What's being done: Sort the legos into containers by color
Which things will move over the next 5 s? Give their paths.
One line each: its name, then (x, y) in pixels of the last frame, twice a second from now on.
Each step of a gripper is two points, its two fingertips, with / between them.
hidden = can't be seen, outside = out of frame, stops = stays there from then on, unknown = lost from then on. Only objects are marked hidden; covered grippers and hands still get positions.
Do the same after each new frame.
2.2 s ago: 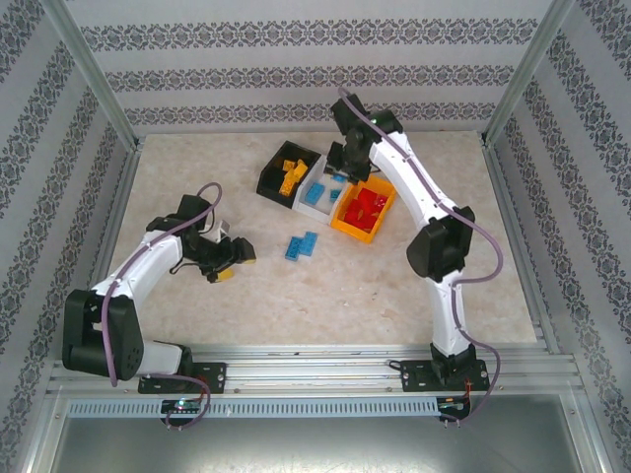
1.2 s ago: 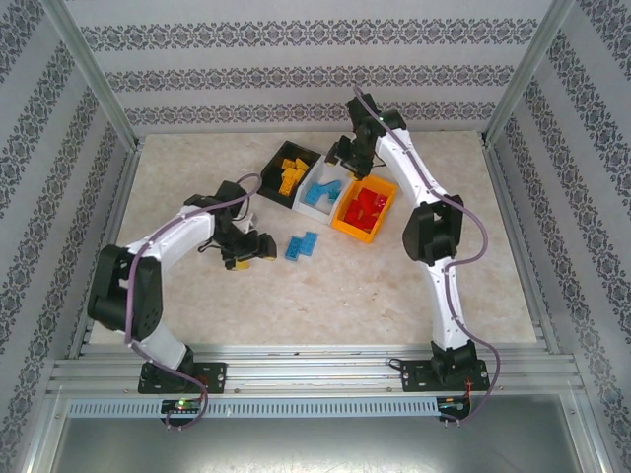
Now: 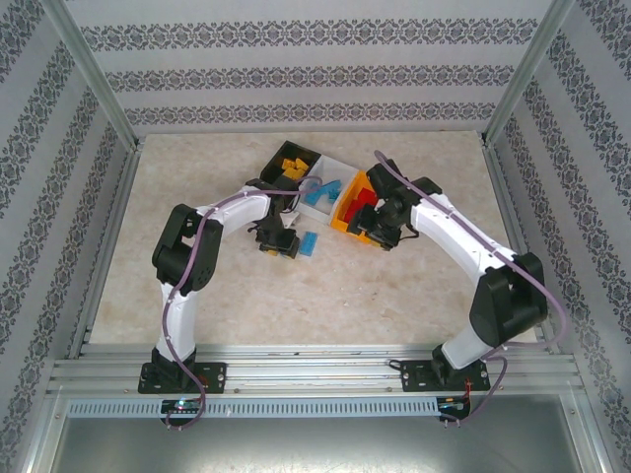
blue lego brick: (291, 248) (281, 231) (277, 210) (293, 187) (306, 166) (320, 159) (332, 152) (335, 183) stops
robot's left gripper: (277, 255)/(289, 257) (274, 252)/(283, 253) (268, 234)/(277, 233) (286, 206)/(294, 204) (305, 184)/(312, 180) (321, 170)/(327, 166) (328, 171)/(337, 166) (322, 177)/(337, 169) (278, 181)/(297, 173) (244, 253)/(267, 239) (239, 279)/(264, 262)
robot's right gripper: (354, 234)/(372, 243) (339, 230)/(358, 239) (347, 245)/(365, 255) (354, 265)/(373, 275) (366, 276)/(385, 287) (373, 279)/(393, 291) (377, 282)/(396, 295) (375, 283)/(396, 296) (342, 268)/(367, 277) (329, 274)/(355, 282) (307, 268)/(333, 274)

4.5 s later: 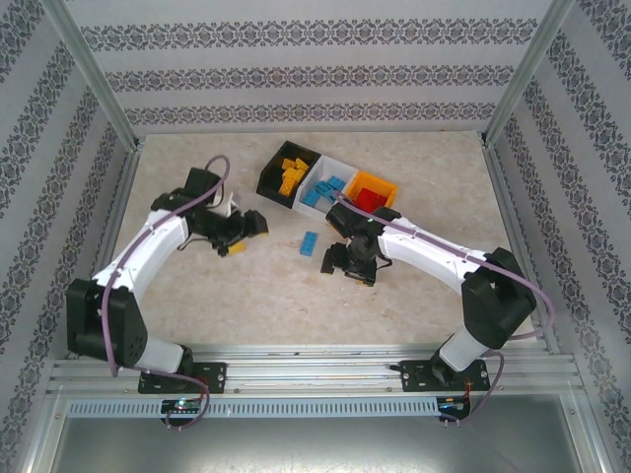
blue lego brick: (309, 243) (309, 243) (309, 243) (309, 243) (309, 243) (311, 246) (315, 249) (318, 252) (338, 264) (348, 221) (343, 162)
robot's left gripper: (245, 246)/(267, 233) (239, 278)/(265, 262) (224, 270)/(254, 263) (224, 275)/(253, 270) stops
robot's right gripper: (330, 274)/(356, 282) (309, 270)/(335, 277) (292, 247)/(318, 253) (297, 235)/(321, 240) (297, 237)/(319, 242) (300, 239)/(320, 243) (308, 244)/(320, 247) (314, 249)/(322, 251) (333, 262)/(342, 264) (345, 232)/(354, 235) (340, 148)/(349, 153)

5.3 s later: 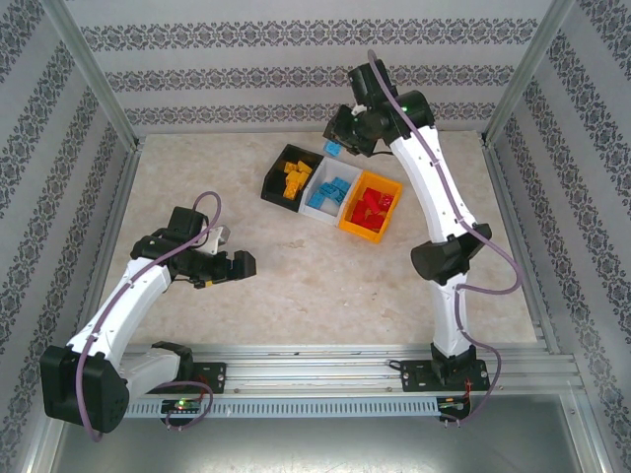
blue lego brick: (335, 144) (332, 156) (328, 168) (327, 176) (326, 181) stops
robot's left gripper: (224, 278)/(253, 272) (223, 278)/(253, 272) (222, 278)/(252, 272) (222, 279)/(253, 272) (222, 279)/(253, 272) (222, 279)/(253, 272) (223, 279)/(253, 273) (216, 277)/(247, 264) (198, 255)/(230, 240) (167, 233)/(204, 226) (180, 228)/(215, 226)
robot's right gripper: (332, 138)/(340, 143) (319, 147)/(326, 153) (323, 162)/(329, 168) (326, 171)/(337, 180) (324, 172)/(340, 186) (325, 178)/(343, 192) (346, 196)/(374, 210) (402, 221)/(439, 221) (416, 215)/(451, 215) stops

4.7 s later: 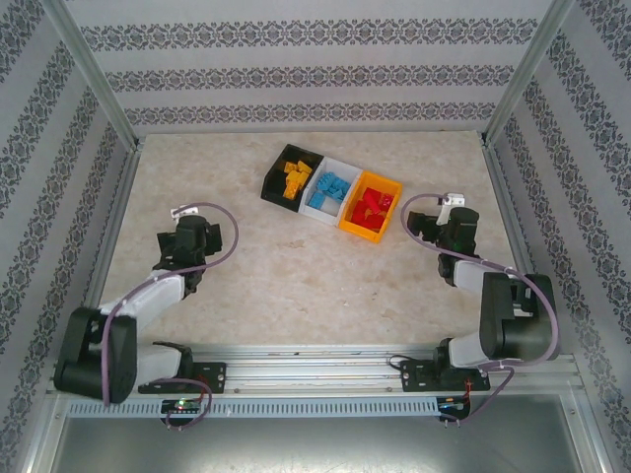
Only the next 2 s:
robot's left gripper: (171, 233)/(207, 228) (183, 219)/(218, 217) (183, 227)/(216, 226) (180, 222)/(214, 220) (180, 221)/(214, 219)

